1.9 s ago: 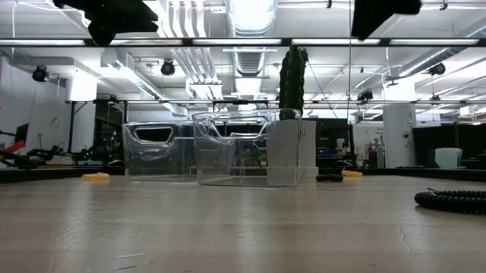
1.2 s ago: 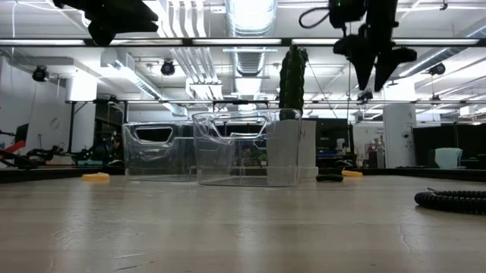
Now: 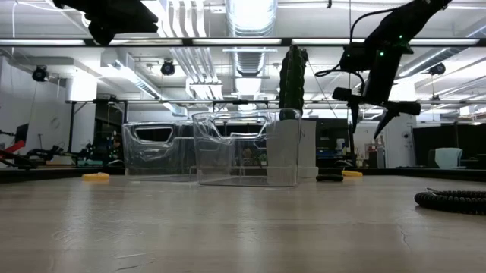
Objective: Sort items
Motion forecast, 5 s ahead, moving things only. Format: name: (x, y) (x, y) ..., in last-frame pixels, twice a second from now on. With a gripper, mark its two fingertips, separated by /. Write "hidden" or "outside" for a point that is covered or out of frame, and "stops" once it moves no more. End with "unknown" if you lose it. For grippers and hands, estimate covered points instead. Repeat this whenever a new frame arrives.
robot's right gripper: (354, 134)/(373, 139) (354, 136)/(373, 141) (346, 160)/(365, 163) (351, 162)/(370, 163) (354, 161)/(373, 161) (353, 161)/(372, 161) (352, 161)/(370, 161) (350, 163)/(367, 164) (352, 179)/(369, 180) stops

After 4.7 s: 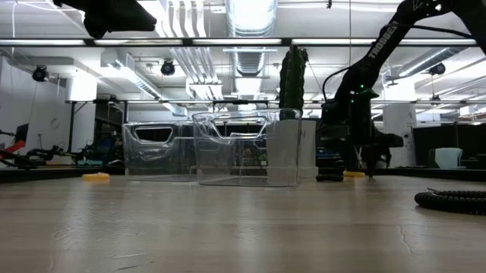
coiled yellow cable: (354, 174) (354, 174) (354, 174) (354, 174) (357, 172) (362, 139) (360, 94) hidden hidden hidden hidden
robot's right gripper: (354, 178)/(370, 179) (355, 178)/(372, 178) (356, 178)/(373, 178) (364, 180)/(371, 180) (370, 177)/(372, 177) (367, 139)/(369, 140) (370, 90)/(371, 90) (349, 57)/(350, 58) (322, 8)/(323, 10) outside outside

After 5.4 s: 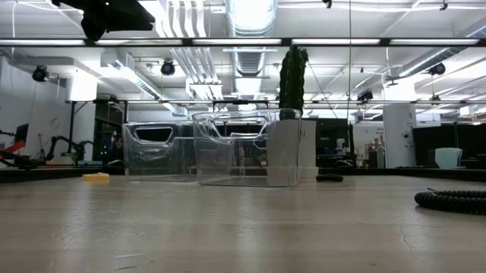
coiled yellow cable: hidden (263, 28) (256, 72) (257, 121) (257, 169) (257, 170) (257, 175) stops
robot's left gripper: (150, 25)/(154, 19) (150, 26)/(154, 19) (151, 29)/(154, 21) (148, 35)/(152, 28) (147, 36)/(151, 30) (147, 36)/(151, 30) (147, 36)/(150, 31) (123, 51)/(128, 54) (120, 58)/(127, 58) (119, 81)/(127, 82) (109, 129)/(117, 130)
robot's right gripper: outside (259, 32)/(260, 32) (254, 69)/(254, 69) (252, 127)/(253, 128) (256, 166)/(256, 166) (256, 168)/(257, 168) (254, 162)/(257, 162) (245, 67)/(249, 72) outside outside outside

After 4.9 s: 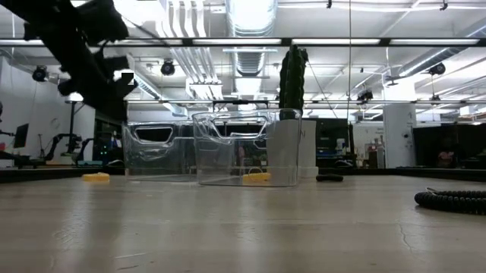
coiled yellow cable: (96, 177) (96, 177) (96, 177) (96, 177) (96, 177) (94, 176) (92, 157) (121, 97) (182, 30) (225, 25) (235, 29)
robot's left gripper: (115, 119)/(122, 120) (98, 134)/(107, 133) (83, 148)/(95, 145) (75, 167)/(88, 166) (74, 180)/(87, 180) (70, 183)/(78, 184) (70, 166)/(70, 166) (113, 95)/(113, 95) (182, 27)/(182, 27) (220, 36)/(220, 36) (229, 31)/(229, 31)
robot's right gripper: outside outside outside outside outside outside outside outside outside (254, 6)/(261, 14) (244, 14)/(254, 21)

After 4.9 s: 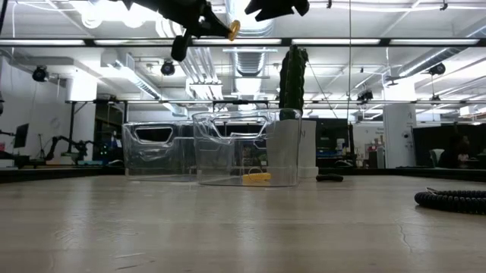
coiled yellow cable: (234, 30) (240, 27) (243, 23) (246, 23) (247, 23) (247, 23) (250, 29) (255, 35) (266, 58) (266, 137) (269, 171)
robot's left gripper: (228, 34)/(228, 34) (233, 31)/(233, 31) (236, 27)/(236, 27) (237, 26)/(237, 26) (236, 27)/(237, 25) (235, 31)/(236, 29) (235, 32)/(236, 28) (235, 33)/(241, 19) (202, 46)/(209, 33) (109, 80)/(122, 75) (61, 113)/(76, 110)
robot's right gripper: (246, 13)/(255, 19) (241, 11)/(251, 19) (242, 13)/(253, 21) (248, 17)/(249, 18) (248, 18)/(249, 18) (248, 18)/(249, 18) (248, 18)/(249, 18) (252, 24)/(252, 24) (266, 53)/(266, 54) (253, 106)/(254, 107) (250, 119)/(253, 122)

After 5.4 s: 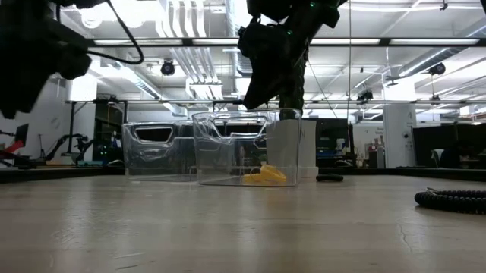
coiled yellow cable: hidden hidden hidden hidden hidden hidden (59, 131) (155, 75) (229, 49) (252, 57) (253, 52)
robot's left gripper: (7, 111)/(22, 107) outside outside outside outside outside (68, 108)/(68, 108) (177, 41)/(177, 41) (222, 55)/(222, 55) (248, 55)/(248, 55) (251, 40)/(251, 40)
robot's right gripper: (245, 106)/(247, 108) (245, 106)/(247, 109) (248, 76)/(250, 79) (254, 49)/(255, 53) (258, 29)/(259, 34) outside outside outside outside outside/(299, 2) (294, 9)/(297, 15)

